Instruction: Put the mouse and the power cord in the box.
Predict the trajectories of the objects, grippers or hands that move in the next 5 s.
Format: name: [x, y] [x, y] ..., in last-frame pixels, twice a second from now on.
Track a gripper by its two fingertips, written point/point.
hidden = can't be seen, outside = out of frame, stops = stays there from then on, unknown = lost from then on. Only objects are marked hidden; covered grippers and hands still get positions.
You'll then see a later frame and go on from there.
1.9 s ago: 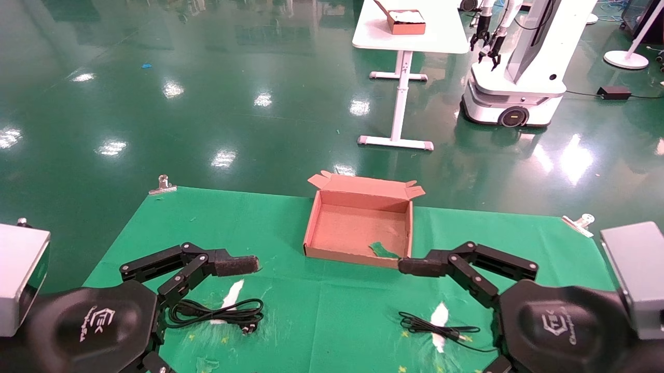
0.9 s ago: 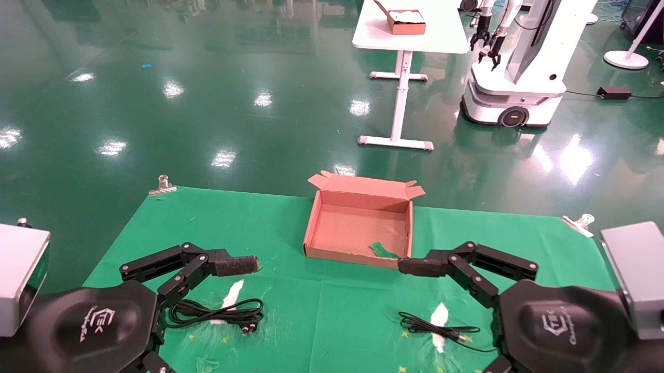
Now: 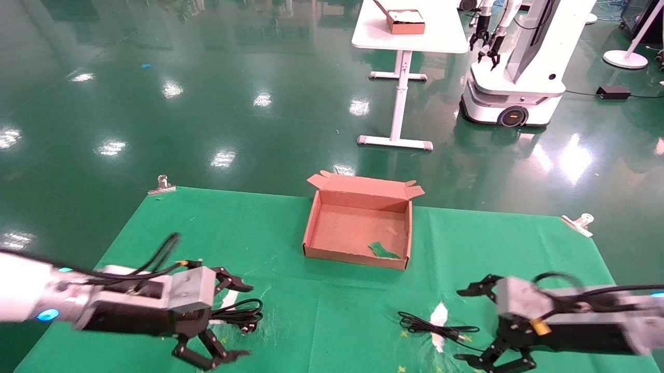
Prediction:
black bundled power cord: [214, 314] [214, 314] [214, 314] [214, 314] [217, 311] [220, 309] [216, 306] [251, 211] [269, 148] [280, 126] [289, 165]
black wired mouse: [514, 335] [514, 335] [514, 335] [514, 335] [514, 335] [514, 335] [515, 326] [439, 265] [404, 248] [381, 239] [377, 242]
robot's left gripper: [249, 336]/[250, 288] [220, 321]/[224, 281] [212, 326]/[217, 286] [213, 323]/[218, 288] [217, 316]/[220, 295] [219, 309]/[220, 301] [217, 295]/[217, 290] [254, 211]/[253, 206] [296, 111]/[293, 107] [284, 138]/[281, 133] [299, 164]/[297, 159]
robot's right gripper: [448, 336]/[452, 290] [446, 333]/[444, 292] [444, 336]/[442, 295] [442, 333]/[441, 297] [439, 325]/[438, 304] [438, 318]/[438, 311] [443, 292]/[443, 289] [434, 207]/[435, 204] [367, 171]/[368, 168] [356, 202]/[356, 200] [378, 188]/[381, 182]

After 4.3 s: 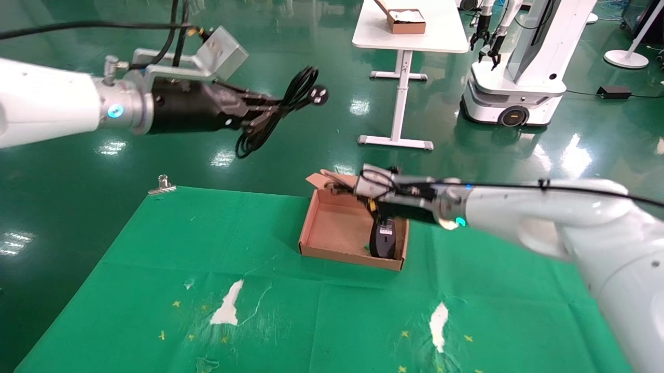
black bundled power cord: [279, 110] [282, 150] [310, 186] [344, 221] [359, 239] [351, 239] stops
robot's left gripper: [287, 120]/[284, 116] [288, 156]/[286, 152] [327, 180]/[326, 175] [366, 233]/[366, 227] [358, 232]/[358, 227] [357, 236]/[358, 226] [362, 266]/[358, 241] [355, 287]/[343, 245] [325, 301]/[311, 247] [270, 347]/[264, 266] outside/[246, 281]
robot's right gripper: [358, 191]/[359, 188] [363, 200]/[364, 196] [410, 154]/[415, 142] [425, 142]/[437, 112] [426, 146]/[441, 107] [426, 147]/[442, 107] [413, 151]/[434, 113] [404, 163]/[429, 124] [401, 197]/[424, 151] [401, 291]/[414, 221] outside/[409, 282]

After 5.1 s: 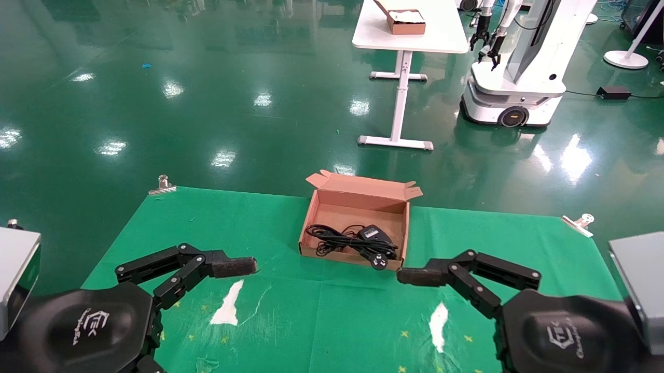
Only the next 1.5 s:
robot's right gripper: outside/[410, 279] [405, 360]/[410, 269] [405, 355]/[410, 266] unknown

